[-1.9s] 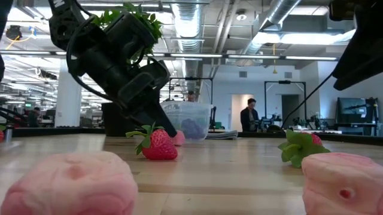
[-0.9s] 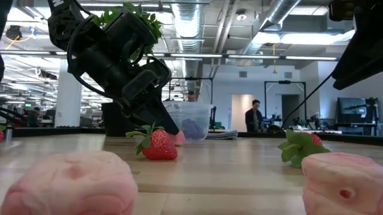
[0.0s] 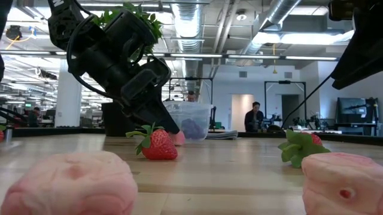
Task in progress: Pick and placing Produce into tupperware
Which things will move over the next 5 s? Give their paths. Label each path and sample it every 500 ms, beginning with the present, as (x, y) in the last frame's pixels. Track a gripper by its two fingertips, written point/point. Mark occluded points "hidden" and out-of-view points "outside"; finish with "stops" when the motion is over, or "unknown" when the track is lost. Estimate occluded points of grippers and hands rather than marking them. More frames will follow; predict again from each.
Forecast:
pink marshmallow-like piece: (177, 138) (177, 138) (177, 138) (177, 138) (177, 138) (177, 138) (177, 138) (177, 138) (176, 135) (176, 110) (176, 79)
robot's left gripper: (174, 135)/(178, 132) (174, 135)/(178, 132) (174, 135)/(177, 133) (174, 135)/(177, 133) (180, 144)/(184, 142) (183, 146)/(186, 144) (176, 148)/(177, 148) (175, 147)/(176, 146) (174, 138)/(176, 138) (178, 121)/(179, 119) (173, 81)/(175, 78)

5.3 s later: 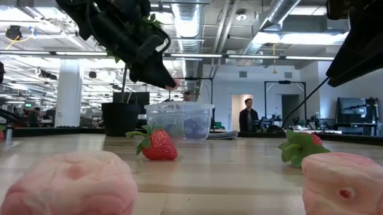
pink marshmallow-like piece: (172, 84) (174, 91) (177, 98) (178, 126) hidden hidden hidden hidden hidden hidden hidden
robot's left gripper: (171, 88)/(174, 86) (173, 95)/(177, 93) (177, 100)/(180, 99) (176, 101)/(181, 98) (165, 63)/(165, 56) (111, 68)/(102, 59) (47, 77)/(21, 67) (26, 86)/outside outside (12, 125)/outside (2, 136)/outside
robot's right gripper: (329, 75)/(331, 83) (320, 77)/(322, 85) (317, 78)/(320, 85) (318, 78)/(321, 85) (318, 78)/(320, 85) (315, 79)/(318, 86) (306, 82)/(309, 87) (296, 83)/(300, 87) stops

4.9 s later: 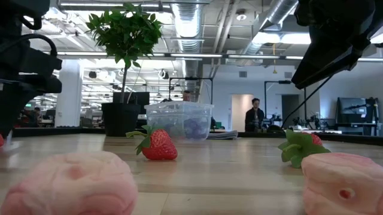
red strawberry: (0, 139) (0, 139) (0, 140) (25, 118) (118, 59) (145, 69) (167, 82) (180, 92) (177, 96) (175, 130) (175, 130)
robot's left gripper: outside outside outside (27, 128)/(6, 129) (119, 70)/(116, 67) (154, 66)/(155, 63) (167, 95)/(170, 94) (180, 96)/(184, 95) (175, 101)/(178, 100) (173, 101)/(179, 100) (185, 81)/(186, 75)
robot's right gripper: (294, 81)/(298, 86) (294, 81)/(298, 86) (294, 81)/(297, 85) (294, 81)/(297, 85) (293, 80)/(297, 85) (291, 77)/(294, 83) (290, 74)/(294, 81) (293, 71)/(296, 79) stops

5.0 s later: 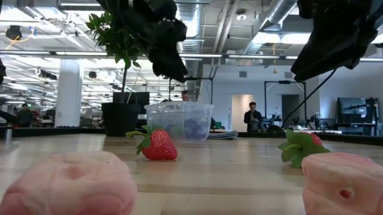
robot's left gripper: (185, 81)/(186, 75) (147, 62)/(144, 52) (85, 64)/(70, 47) (21, 79)/outside outside outside outside outside outside outside (9, 145)/outside
robot's right gripper: (294, 71)/(297, 79) (297, 77)/(301, 83) (291, 85)/(295, 88) (281, 87)/(285, 90) stops

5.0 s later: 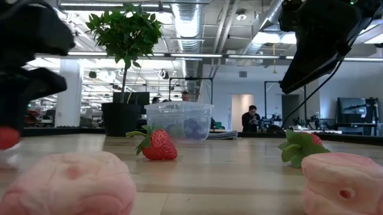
small round red fruit: (7, 138) (85, 89) (136, 62) (163, 64) (180, 92) (181, 102) (180, 120) hidden hidden hidden hidden
robot's left gripper: (9, 145)/outside (97, 90)/(91, 88) (144, 59)/(144, 58) (165, 61)/(166, 60) (183, 92)/(185, 93) (182, 101)/(185, 102) (180, 103)/(183, 104) (183, 97)/(186, 98) (194, 50)/(197, 48) (172, 37)/(170, 31) (157, 47)/(153, 40)
robot's right gripper: (283, 87)/(285, 91) (284, 87)/(286, 91) (283, 86)/(285, 90) (282, 84)/(284, 89) (281, 82)/(283, 88) (282, 79)/(285, 85) (283, 80)/(286, 86) (283, 80)/(286, 86) (284, 80)/(287, 87) (303, 83)/(303, 91) (324, 65)/(317, 79)

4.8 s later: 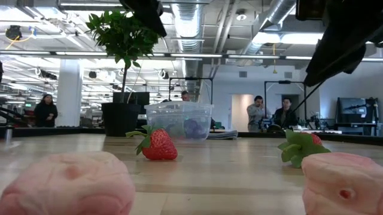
leafy red strawberry: (303, 148) (303, 148) (303, 148) (303, 148) (303, 148) (303, 148) (303, 148) (303, 148) (302, 149) (297, 149) (296, 148)
robot's left gripper: (165, 36)/(161, 29) (147, 59)/(143, 53) (135, 54)/(132, 48) (132, 51)/(129, 45) (125, 50)/(123, 43) (122, 48)/(120, 42) (122, 48)/(120, 43) (119, 50)/(117, 45) stops
robot's right gripper: (310, 73)/(307, 84) (342, 75)/(328, 91) (346, 125)/(320, 133) (340, 131)/(303, 133) (332, 133)/(293, 134) (329, 127)/(288, 131) (322, 122)/(282, 128) (327, 162)/(281, 160) (322, 162)/(281, 161) (313, 162)/(287, 162) (309, 162)/(286, 163)

